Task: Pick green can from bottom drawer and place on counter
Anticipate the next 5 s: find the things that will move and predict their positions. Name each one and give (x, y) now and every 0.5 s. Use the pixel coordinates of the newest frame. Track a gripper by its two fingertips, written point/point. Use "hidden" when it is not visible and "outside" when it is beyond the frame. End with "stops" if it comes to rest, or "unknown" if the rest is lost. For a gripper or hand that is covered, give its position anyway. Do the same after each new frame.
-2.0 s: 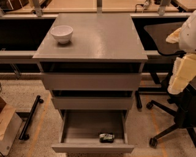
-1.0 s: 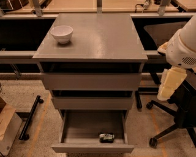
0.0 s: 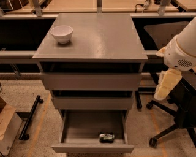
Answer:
robot gripper: (158, 98)/(156, 54) (154, 107)/(156, 66) (149, 115)/(155, 79) (143, 116)/(150, 83) (138, 117)/(146, 86) (132, 119)/(140, 90) (126, 121)/(134, 95) (122, 124)/(130, 99) (120, 126)/(128, 101) (119, 128)/(125, 103) (117, 129)/(124, 105)

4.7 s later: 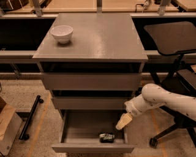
robot gripper: (118, 128)/(125, 104) (117, 130)/(123, 106) (115, 131)/(122, 109) (112, 133)/(118, 111) (108, 134)/(115, 114) (106, 136)/(113, 116) (105, 138)/(111, 118) (104, 139)/(112, 121) (104, 138)/(112, 122) (103, 138)/(111, 124) (102, 138)/(108, 128)

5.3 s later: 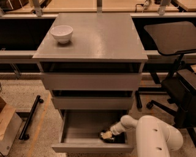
green can: (107, 137) (108, 136) (108, 136) (109, 133) (111, 129) (112, 126) (114, 118) (116, 105) (116, 102) (116, 96) (116, 84)
robot gripper: (103, 137)/(108, 129) (103, 137)/(108, 130) (103, 137)/(108, 130) (104, 134)/(109, 126) (105, 132)/(109, 123) (107, 129)/(109, 119) (109, 123)/(110, 112) (111, 110)/(111, 97) (111, 107)/(111, 94) (112, 102)/(111, 88) (111, 92)/(110, 76)

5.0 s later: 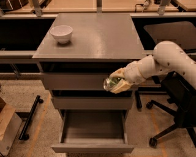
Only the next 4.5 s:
green can: (116, 84) (114, 74) (114, 65) (114, 55) (115, 45) (114, 40) (113, 35) (111, 38) (111, 41) (111, 43)
robot gripper: (111, 92)/(110, 76) (110, 84)/(107, 67) (110, 75)/(107, 57) (111, 66)/(107, 47) (112, 56)/(108, 37) (111, 51)/(107, 32) (110, 45)/(107, 27) (109, 48)/(105, 27) (108, 51)/(104, 21) (107, 53)/(103, 17)

